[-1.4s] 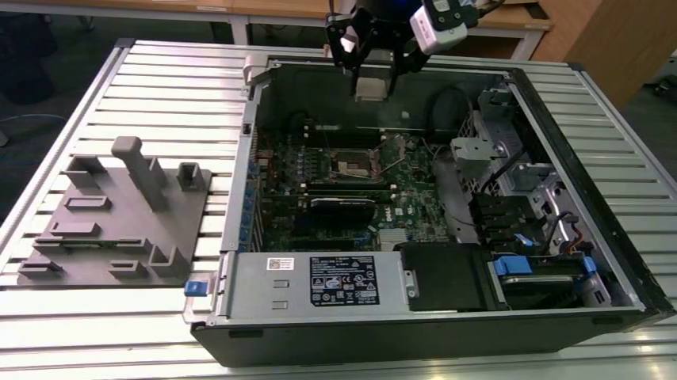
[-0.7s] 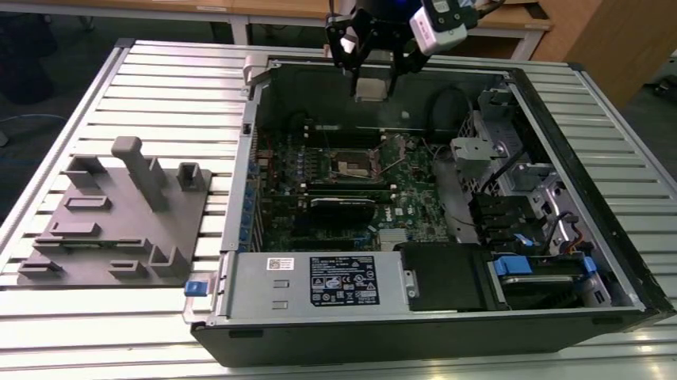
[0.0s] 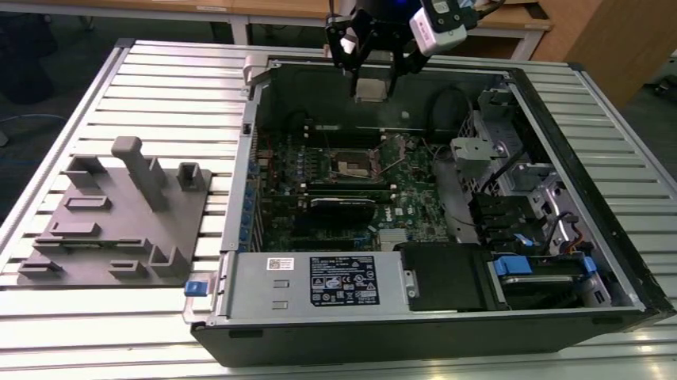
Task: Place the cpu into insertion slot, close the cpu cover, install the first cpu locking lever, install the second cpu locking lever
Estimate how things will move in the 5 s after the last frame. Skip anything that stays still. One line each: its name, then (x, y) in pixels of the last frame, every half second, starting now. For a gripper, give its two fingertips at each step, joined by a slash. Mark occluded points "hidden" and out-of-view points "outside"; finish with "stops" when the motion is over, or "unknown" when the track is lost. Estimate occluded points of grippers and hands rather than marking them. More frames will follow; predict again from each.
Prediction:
silver CPU chip: (370, 91) (370, 91) (370, 91) (370, 92) (370, 92) (370, 94) (369, 96) (369, 99) (369, 103) (369, 106) (368, 110)
gripper: (385, 94)/(354, 92) (385, 95)/(354, 93) (385, 95)/(354, 93) (385, 96)/(354, 94) (385, 96)/(354, 94) (385, 97)/(354, 95) (384, 100)/(353, 98) (384, 103)/(353, 101) (383, 107)/(353, 105) (383, 110)/(352, 109) (382, 114)/(352, 112)

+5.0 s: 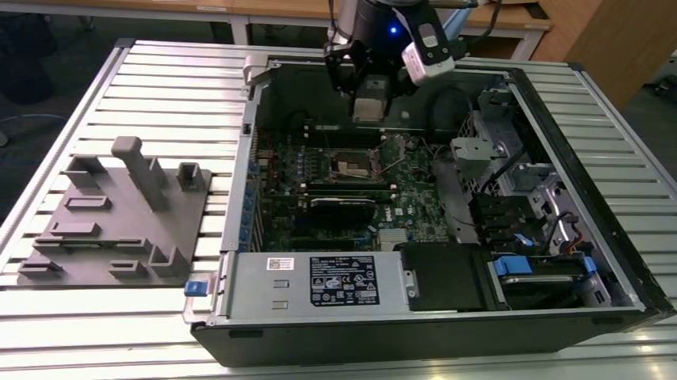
silver CPU chip: (368, 110) (368, 112) (367, 114) (367, 116) (366, 117) (366, 119) (366, 120) stops
gripper: (382, 114)/(352, 112) (381, 117)/(352, 115) (380, 120)/(351, 119) (380, 121)/(351, 119) (380, 121)/(351, 119) (380, 123)/(351, 122) stops

